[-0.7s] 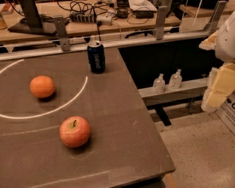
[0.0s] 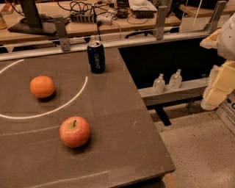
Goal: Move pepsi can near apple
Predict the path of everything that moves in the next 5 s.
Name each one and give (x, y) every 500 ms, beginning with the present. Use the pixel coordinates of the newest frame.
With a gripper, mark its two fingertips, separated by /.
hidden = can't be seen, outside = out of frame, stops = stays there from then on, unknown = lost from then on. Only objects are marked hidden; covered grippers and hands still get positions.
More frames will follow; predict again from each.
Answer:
robot gripper: (205, 107)/(201, 44) (193, 104)/(195, 51) (181, 101)/(188, 57) (169, 95)/(179, 56) (157, 90)/(169, 55) (141, 84)/(158, 50) (124, 78)/(146, 46) (113, 73)/(135, 44) (102, 68)/(123, 41) (93, 65)/(109, 40) (89, 61)/(101, 43)

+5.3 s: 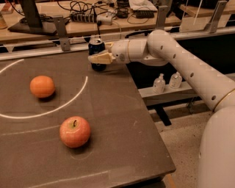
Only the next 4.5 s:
blue pepsi can: (97, 55) (103, 55) (107, 63) (107, 70) (106, 70) (107, 78) (106, 91) (102, 104) (99, 116) (103, 122)
robot gripper: (89, 58)/(98, 45) (95, 59)/(104, 45) (99, 68)/(108, 53) (99, 78)/(107, 59) (98, 78)/(107, 59) (100, 87)/(108, 66) (97, 101)/(106, 77) (93, 116)/(102, 90) (91, 132)/(99, 101) (105, 149)/(101, 95)

